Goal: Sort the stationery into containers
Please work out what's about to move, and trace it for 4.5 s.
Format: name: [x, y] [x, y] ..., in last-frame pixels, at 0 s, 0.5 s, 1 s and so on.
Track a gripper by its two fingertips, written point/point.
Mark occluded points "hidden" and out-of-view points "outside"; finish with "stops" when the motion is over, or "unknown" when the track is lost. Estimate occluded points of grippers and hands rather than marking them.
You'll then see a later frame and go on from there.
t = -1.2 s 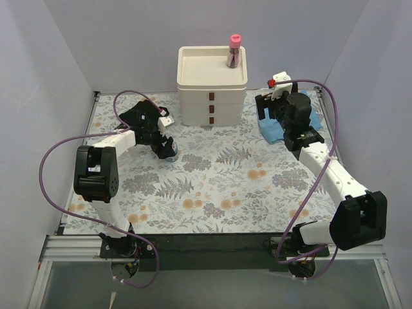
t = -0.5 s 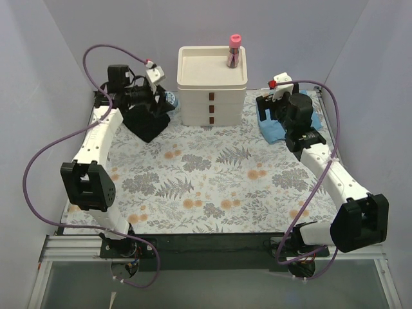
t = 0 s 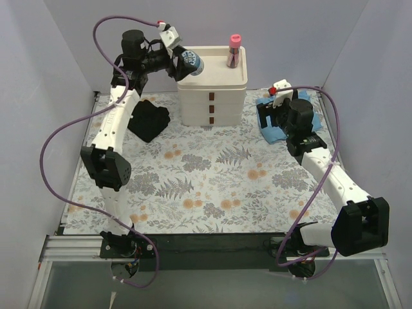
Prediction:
robot's left gripper: [189, 53]/[197, 67] [193, 56]/[202, 68] [191, 52]/[201, 64] [191, 57]/[200, 68] [185, 41]/[200, 54] [142, 55]/[164, 62] [152, 136]/[162, 138] [186, 78]/[187, 78] [194, 68]/[195, 68] [195, 60]/[198, 62]
robot's right gripper: [261, 111]/[282, 102] [264, 113]/[285, 105] [266, 114]/[286, 107] [269, 115]/[289, 108] [269, 116]/[290, 110] [276, 114]/[298, 111] [283, 128]/[306, 125] [283, 141]/[306, 138] [286, 141]/[309, 138] [284, 143]/[306, 140]

